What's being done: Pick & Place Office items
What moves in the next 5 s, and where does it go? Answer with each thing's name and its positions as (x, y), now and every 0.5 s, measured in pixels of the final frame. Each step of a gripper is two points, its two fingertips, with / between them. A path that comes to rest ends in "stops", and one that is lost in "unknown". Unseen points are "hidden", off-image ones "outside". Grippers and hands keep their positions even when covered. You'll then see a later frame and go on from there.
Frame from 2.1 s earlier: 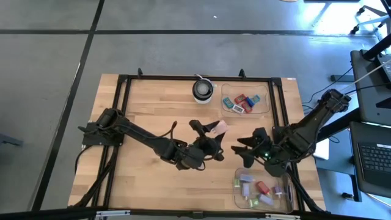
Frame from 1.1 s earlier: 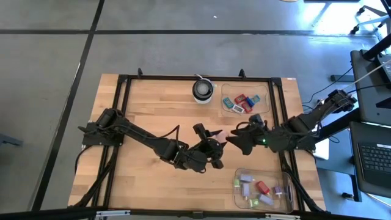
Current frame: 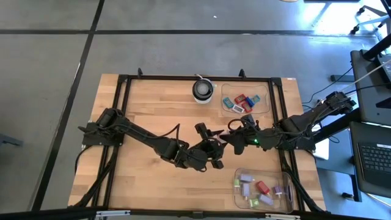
pink charger block: (224, 137) (225, 137) hidden hidden hidden hidden hidden hidden hidden hidden (269, 182)
robot's left gripper: (224, 130)/(228, 140) (224, 128)/(231, 141) (229, 146)/(234, 160) (228, 147)/(233, 161) (228, 147)/(234, 160) (228, 148)/(234, 160) (229, 148)/(235, 160) (230, 146)/(236, 160) (231, 147)/(235, 161) (211, 134)/(214, 147) (165, 104)/(170, 116)
robot's right gripper: (220, 136)/(222, 134) (222, 139)/(224, 137) (237, 159)/(239, 156) (253, 188)/(255, 184) (271, 195)/(274, 191) (269, 187)/(272, 183) (265, 187)/(270, 180) (275, 194)/(281, 185) (275, 198)/(279, 188) (264, 193)/(266, 182) (247, 179)/(251, 169)

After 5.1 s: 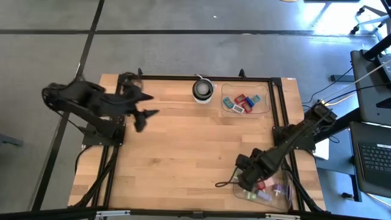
pink charger block: (269, 182) (262, 176) stops
clear plastic tray: (263, 187) (254, 178) stops
red charger block: (260, 184) (252, 177) stops
purple charger block: (277, 189) (269, 183) stops
green charger block: (236, 175) hidden (230, 166) stops
green charger block: (251, 196) (244, 188) stops
lavender charger block: (264, 196) (255, 189) stops
robot's left gripper: (157, 99)/(162, 111) (137, 94)/(143, 103) (145, 103)/(148, 114) (149, 108)/(152, 118) (158, 119)/(159, 128) (157, 117)/(157, 126) (155, 112)/(157, 120) (153, 109)/(156, 116) (154, 108)/(157, 115) (159, 111)/(163, 117) (158, 115)/(163, 121)
robot's right gripper: (245, 176)/(249, 167) (229, 167)/(235, 159) (233, 174)/(237, 165) (233, 149)/(236, 139) (235, 133)/(239, 124) (239, 131)/(241, 123) (246, 126)/(247, 119) (251, 122)/(251, 116) (247, 125)/(246, 119) stops

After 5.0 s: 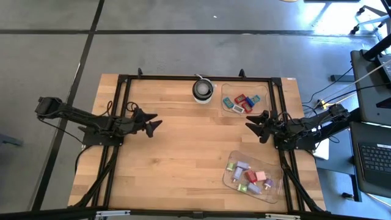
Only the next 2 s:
robot's left gripper: (158, 115)/(163, 121) (158, 113)/(161, 118) (153, 107)/(154, 111) (149, 104)/(148, 107) (149, 104)/(149, 107)

